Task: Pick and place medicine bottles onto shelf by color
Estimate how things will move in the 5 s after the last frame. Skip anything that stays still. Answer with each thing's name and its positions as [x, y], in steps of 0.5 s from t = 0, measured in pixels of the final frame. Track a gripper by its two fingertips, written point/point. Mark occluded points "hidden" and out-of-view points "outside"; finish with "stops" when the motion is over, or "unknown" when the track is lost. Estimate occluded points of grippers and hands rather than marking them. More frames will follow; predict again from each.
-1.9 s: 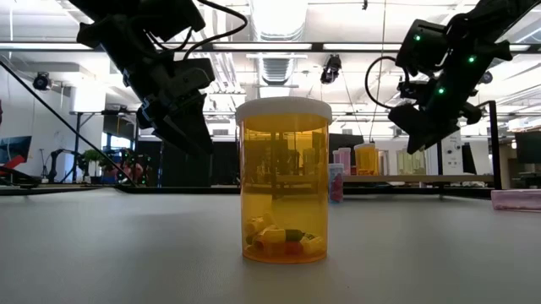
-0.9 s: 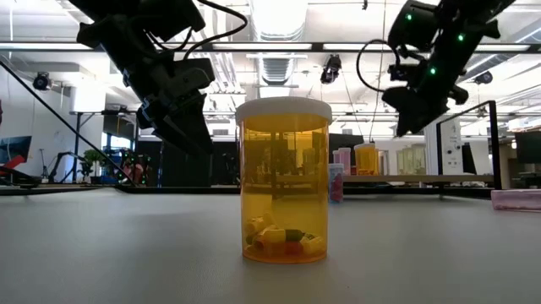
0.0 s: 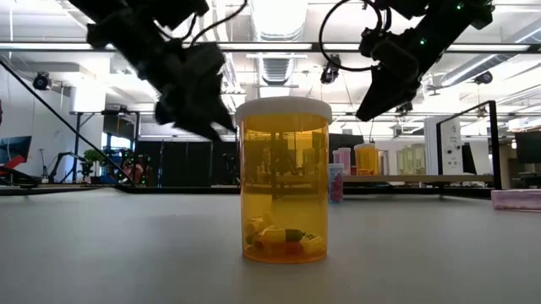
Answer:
blue pill bottle: [335, 183] [335, 183] [335, 183] [335, 183] [335, 183] [335, 183] [335, 183] [328, 158] hidden hidden hidden
robot's left gripper: [218, 144]/[232, 135] [288, 137]/[303, 133] [310, 152]/[331, 153] [324, 161]/[346, 162] [327, 164]/[344, 165] [328, 168]/[345, 169] [331, 167]/[342, 168] [331, 136]/[341, 135] [313, 138]/[324, 136] [309, 141]/[321, 140] [307, 147]/[318, 147]
robot's right gripper: [357, 116]/[362, 120] [370, 113]/[375, 118] [372, 115]/[377, 120] stops

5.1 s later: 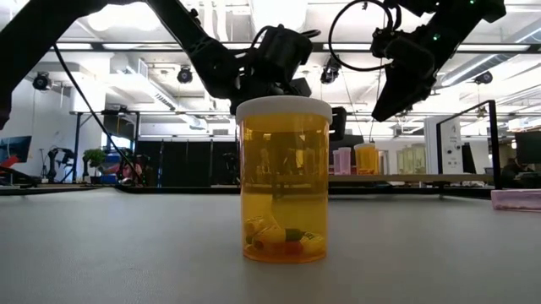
robot's left gripper: [306, 148]/[317, 147] [305, 148]/[316, 147] [305, 148]/[316, 147] [308, 152]/[319, 151] [312, 151]/[323, 149] [313, 152]/[325, 149] [313, 144]/[330, 140] [322, 126]/[339, 123] [321, 110]/[337, 110] [265, 98]/[275, 96] [246, 81]/[254, 70]

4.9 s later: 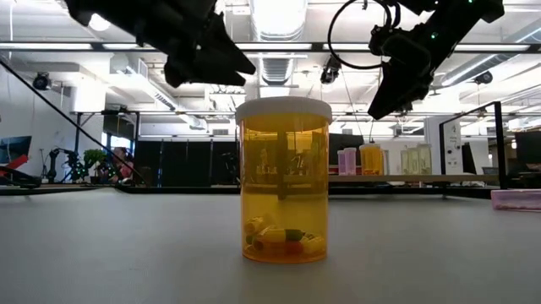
pink pill bottle: [524, 200] [524, 200] [524, 200] [524, 200] [524, 200] [524, 200] [524, 200] [524, 200] [524, 200] [525, 200] [515, 185]
robot's right gripper: [370, 113]/[374, 118] [370, 113]/[374, 118] [357, 106]/[359, 108] [333, 76]/[341, 89] [335, 74]/[344, 92] [355, 72]/[358, 92] [471, 131]/[483, 140] [538, 164]/outside outside outside outside

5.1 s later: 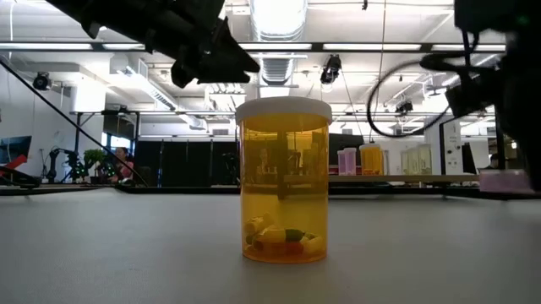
pink pill bottle: [513, 182] [422, 60] [371, 5] [363, 9] [355, 12] [347, 16] [345, 13] [345, 13] [346, 12] hidden hidden
robot's left gripper: [249, 80]/[257, 71] [281, 67]/[286, 61] [307, 24]/[313, 15] [321, 18]/[325, 9] [324, 9]/outside [320, 14]/[326, 5] [323, 12]/[328, 2] [324, 11]/[327, 4] [326, 6]/[327, 1] [326, 6]/[328, 0] outside
robot's right gripper: outside [452, 66]/[449, 79] outside/[384, 16] [375, 11]/[371, 29] [368, 20]/[364, 36] [363, 18]/[358, 34] [354, 13]/[349, 29] [352, 13]/[347, 29] [354, 11]/[348, 29] outside/[383, 8] outside

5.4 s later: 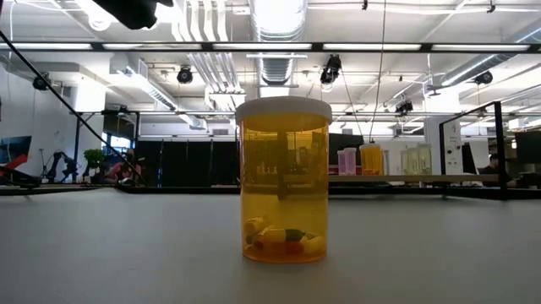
robot's left gripper: outside outside outside outside outside outside outside [294, 32]/[311, 23] [257, 62]/[276, 67] [225, 60]/[241, 76] [225, 60]/[241, 76]
robot's right gripper: outside outside outside outside outside outside outside [338, 42]/[340, 44] [358, 82]/[363, 83] stops

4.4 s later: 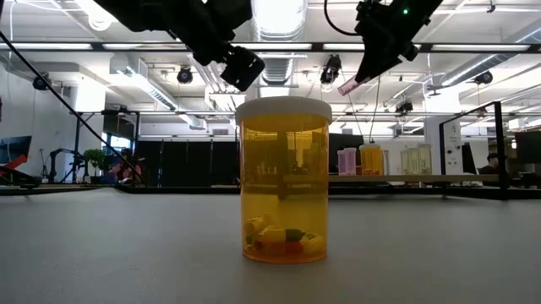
pink pill bottle: [354, 82] [349, 84] [372, 116] [369, 131] [366, 147] [361, 155] [357, 157] stops
robot's right gripper: [358, 82]/[362, 83] [354, 80]/[359, 84] [374, 106]/[379, 108] [377, 123]/[378, 122] [370, 140]/[371, 139] [367, 149]/[368, 147] [359, 150]/[361, 150] [361, 150]/[362, 150] [362, 152]/[363, 152] stops

